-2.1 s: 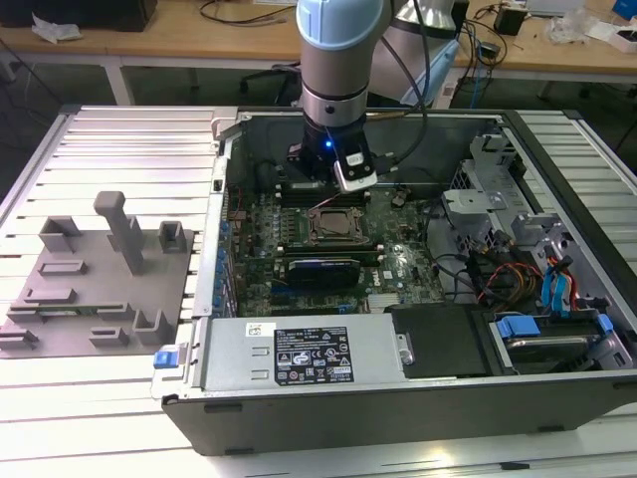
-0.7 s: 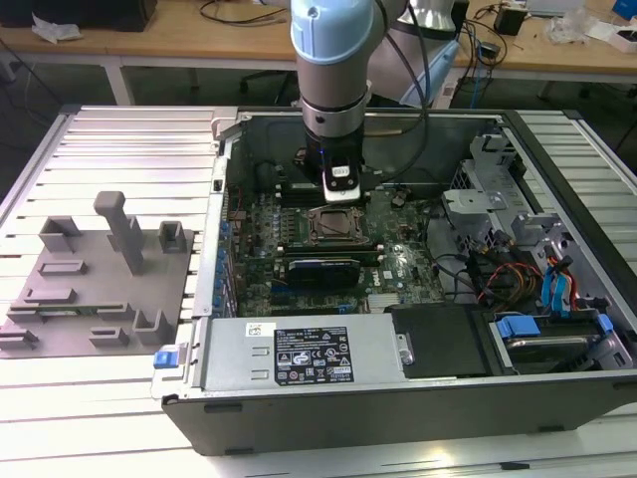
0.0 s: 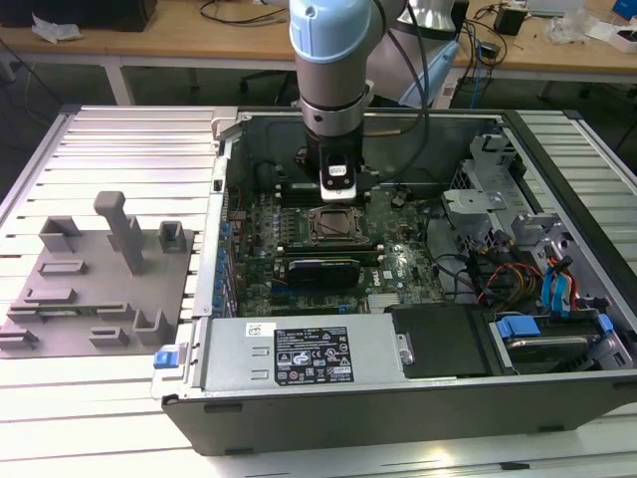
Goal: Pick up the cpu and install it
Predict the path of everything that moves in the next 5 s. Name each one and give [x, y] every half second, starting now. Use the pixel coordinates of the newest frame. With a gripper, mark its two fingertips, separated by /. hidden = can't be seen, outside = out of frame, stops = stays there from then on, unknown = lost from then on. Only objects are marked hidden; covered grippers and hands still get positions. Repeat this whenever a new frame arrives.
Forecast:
gripper: [337, 203]/[337, 202] [337, 201]/[337, 200] [338, 203]/[337, 203] [338, 204]/[337, 204] [338, 207]/[338, 207] [345, 208]/[345, 208] [348, 200]/[347, 199] [349, 199]/[349, 199] [346, 201]/[345, 201] [340, 204]/[340, 204] [338, 207]/[337, 207]

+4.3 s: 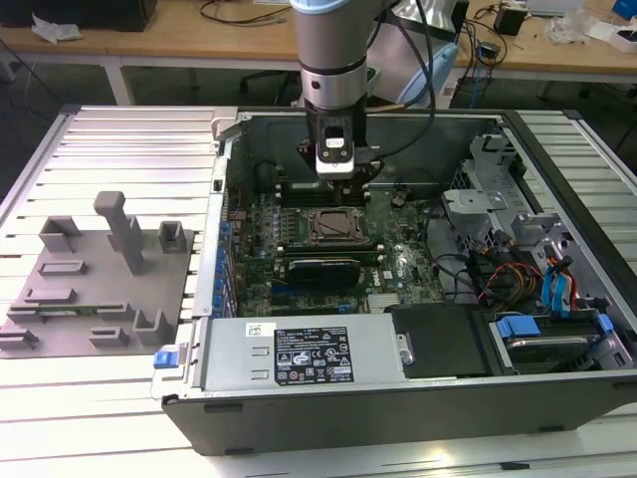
gripper: [342, 202]/[342, 202] [338, 206]/[338, 206] [338, 207]/[337, 207] [336, 210]/[336, 210] [332, 215]/[332, 215] [334, 216]/[334, 216] [338, 216]/[338, 216] stops

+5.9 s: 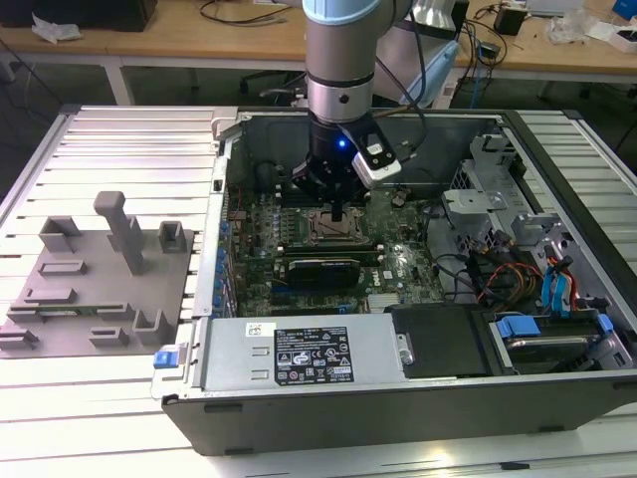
gripper: [336, 219]/[336, 219] [336, 219]/[336, 219] [336, 219]/[336, 219] [336, 219]/[336, 219] [337, 214]/[337, 214] [337, 213]/[337, 213] [337, 216]/[337, 216] [339, 223]/[338, 223] [340, 232]/[339, 232] [340, 234]/[340, 234] [335, 231]/[335, 231]

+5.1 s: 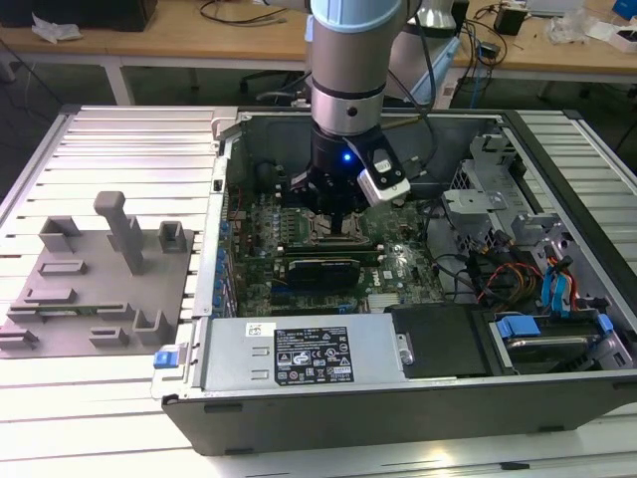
gripper: [335, 231]/[335, 231] [332, 234]/[331, 234] [331, 235]/[330, 235] [330, 236]/[330, 236] [329, 237]/[328, 237] [328, 238]/[327, 238] [327, 238]/[327, 238] [325, 239]/[325, 239] [320, 240]/[319, 240] stops

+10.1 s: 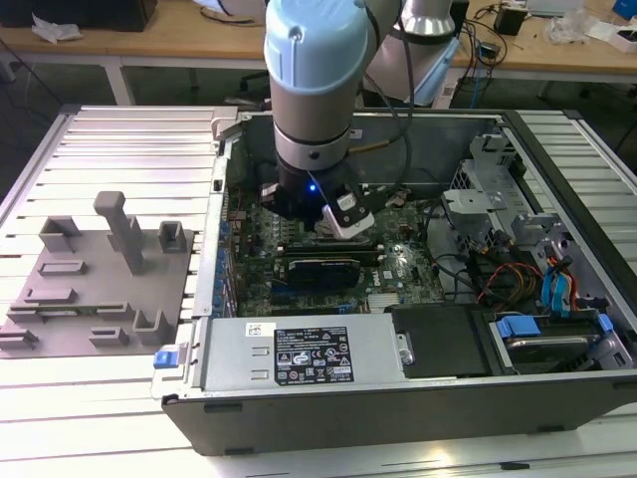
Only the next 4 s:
gripper: [309, 226]/[309, 226] [311, 215]/[310, 215] [324, 215]/[323, 215] [329, 219]/[328, 219] [328, 225]/[328, 225] [320, 230]/[319, 230] [311, 240]/[311, 240] stops

